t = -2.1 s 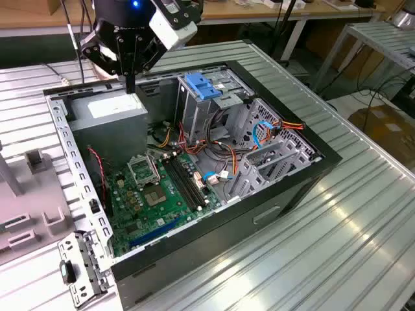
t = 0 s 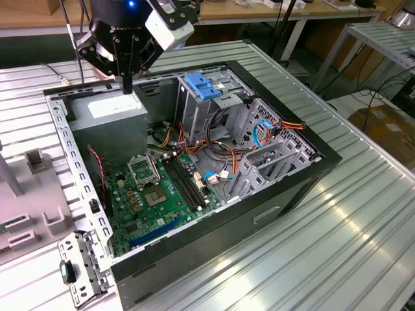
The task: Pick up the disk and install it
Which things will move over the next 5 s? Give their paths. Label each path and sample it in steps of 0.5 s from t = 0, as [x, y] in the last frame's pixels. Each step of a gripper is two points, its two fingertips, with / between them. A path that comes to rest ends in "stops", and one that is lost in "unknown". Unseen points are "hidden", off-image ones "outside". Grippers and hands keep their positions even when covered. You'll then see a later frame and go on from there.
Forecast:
gripper: [138, 96]/[137, 96] [136, 96]/[136, 96] [135, 96]/[135, 96] [134, 97]/[134, 97] [132, 97]/[131, 97] [130, 98]/[130, 98] [129, 98]/[129, 98] [127, 98]/[127, 98] [126, 99]/[125, 99] stops

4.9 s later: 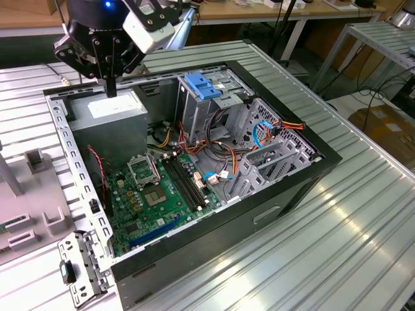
gripper: [123, 99]/[123, 99] [122, 100]/[121, 100] [120, 100]/[120, 100] [120, 100]/[119, 100] [118, 101]/[118, 101] [117, 101]/[116, 101] [115, 101]/[115, 101] [114, 102]/[113, 102] [112, 102]/[112, 102] stops

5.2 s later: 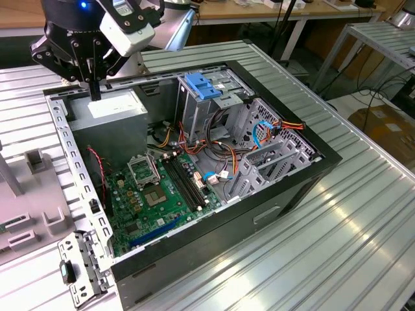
gripper: [108, 103]/[108, 103] [107, 103]/[107, 103] [105, 104]/[105, 104] [104, 104]/[104, 104] [103, 104]/[102, 104] [102, 105]/[101, 105] [100, 105]/[100, 105] [99, 105]/[98, 106] [97, 106]/[97, 106] stops

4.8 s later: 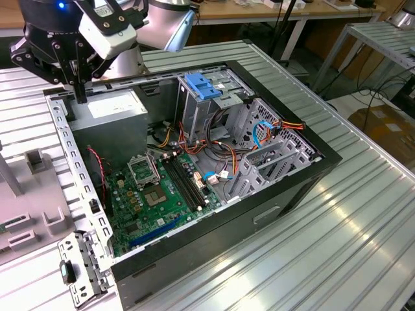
gripper: [95, 106]/[95, 106] [94, 106]/[94, 107] [93, 107]/[93, 107] [91, 107]/[90, 108] [88, 108]/[87, 108] [85, 109]/[84, 109] [82, 109]/[82, 110] [79, 110]/[78, 110] [76, 111]/[76, 111] [73, 112]/[73, 112] [70, 113]/[69, 113]

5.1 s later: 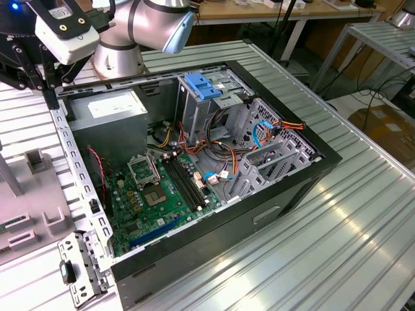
gripper: [69, 113]/[69, 113] [66, 114]/[66, 114] [63, 114]/[62, 114] [59, 115]/[59, 115] [56, 116]/[56, 116] [53, 117]/[53, 117] [51, 117]/[50, 117] [48, 118]/[47, 118] [45, 119]/[45, 119] [42, 120]/[42, 120] [38, 121]/[37, 121]

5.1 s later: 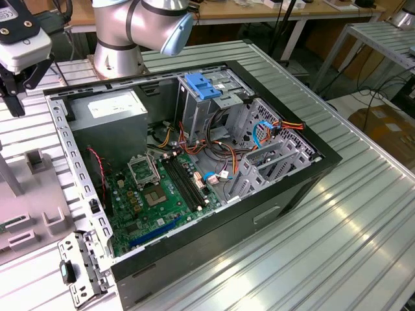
gripper: [37, 121]/[36, 121] [32, 122]/[32, 122] [27, 124]/[27, 124] [23, 125]/[22, 125] [20, 126]/[19, 126] [17, 127]/[17, 127] [15, 128]/[14, 128] [13, 128]/[12, 128] [11, 129]/[10, 129] [9, 130]/[9, 130] [7, 131]/[7, 131]

